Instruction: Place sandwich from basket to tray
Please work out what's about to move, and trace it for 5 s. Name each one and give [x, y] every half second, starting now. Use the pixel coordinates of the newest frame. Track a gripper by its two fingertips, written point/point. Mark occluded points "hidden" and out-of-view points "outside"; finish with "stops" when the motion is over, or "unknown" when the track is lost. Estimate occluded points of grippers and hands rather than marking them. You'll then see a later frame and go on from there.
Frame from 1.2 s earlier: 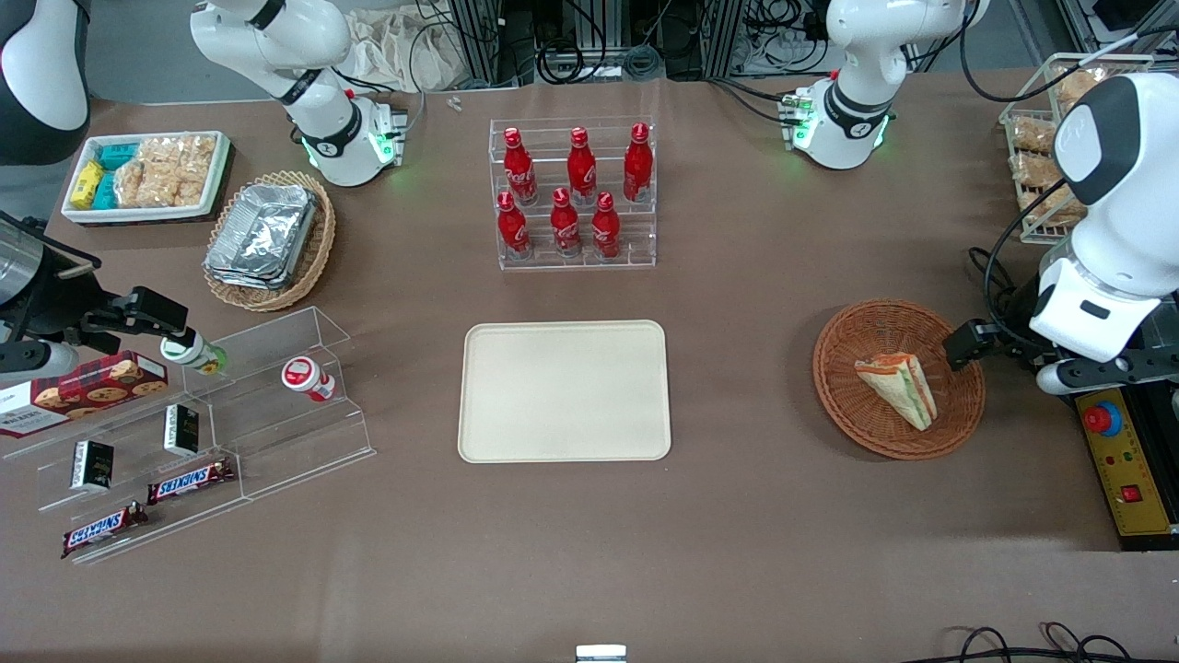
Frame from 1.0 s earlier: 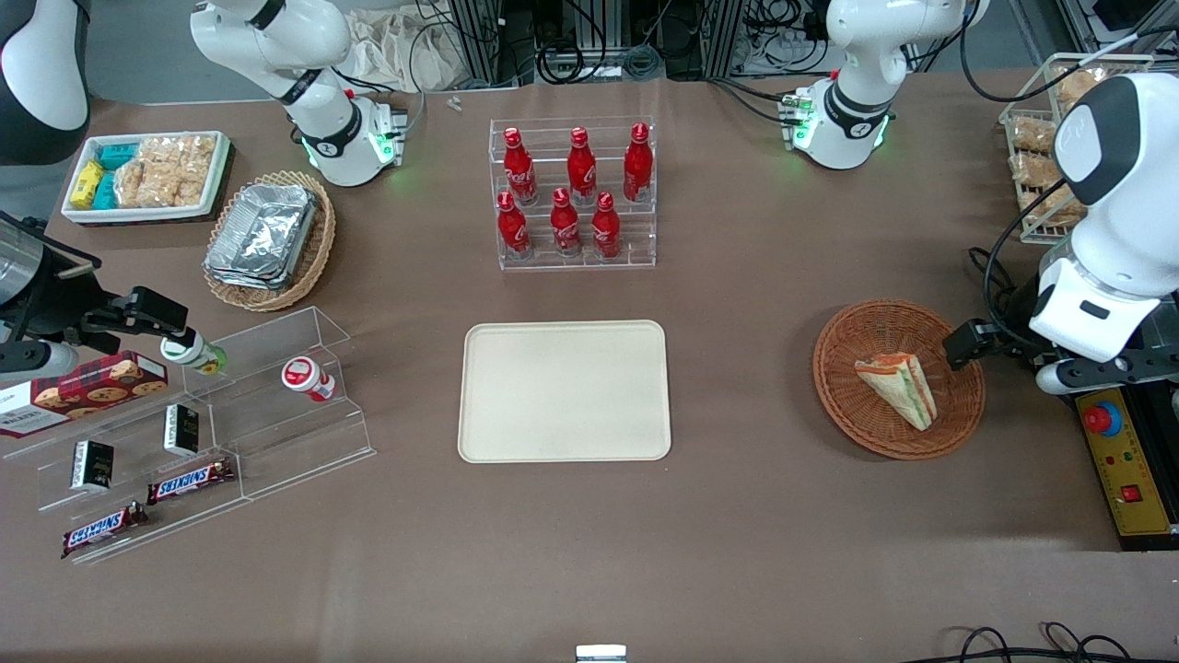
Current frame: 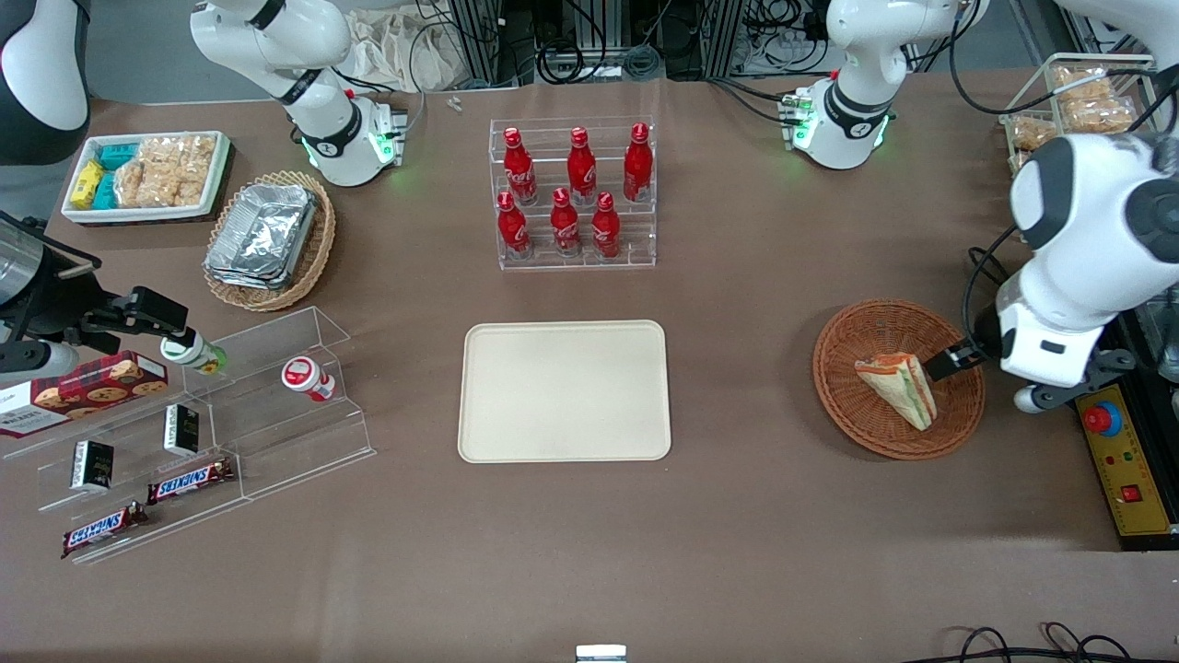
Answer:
triangular sandwich: [899, 387] [899, 387] [899, 387] [899, 387] [899, 387] [902, 387] [894, 375] [877, 354] [850, 339] [773, 347] [696, 355]
gripper: [933, 378]/[985, 352] [909, 383]/[951, 356] [907, 385]/[946, 357] [904, 385]/[940, 357] [892, 382]/[926, 354] [897, 379]/[914, 364] [906, 376]/[913, 371] [924, 363]/[931, 358] [832, 319]/[842, 315] [690, 293]/[699, 293] [628, 313]/[636, 314]

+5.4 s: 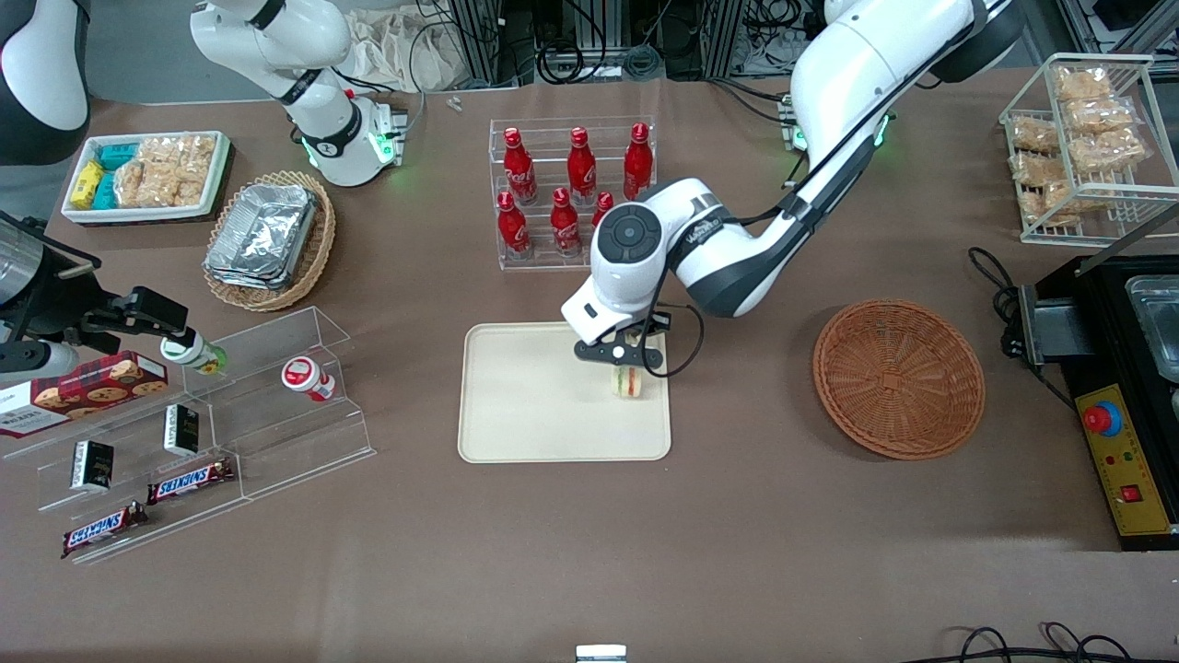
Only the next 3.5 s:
gripper: [620, 337]/[628, 338] [633, 363]/[641, 364] [623, 365]/[649, 368] [632, 372]/[686, 374] [732, 367]/[795, 353] [777, 337]/[844, 318] [898, 335]/[968, 323] [978, 324]/[1051, 318]

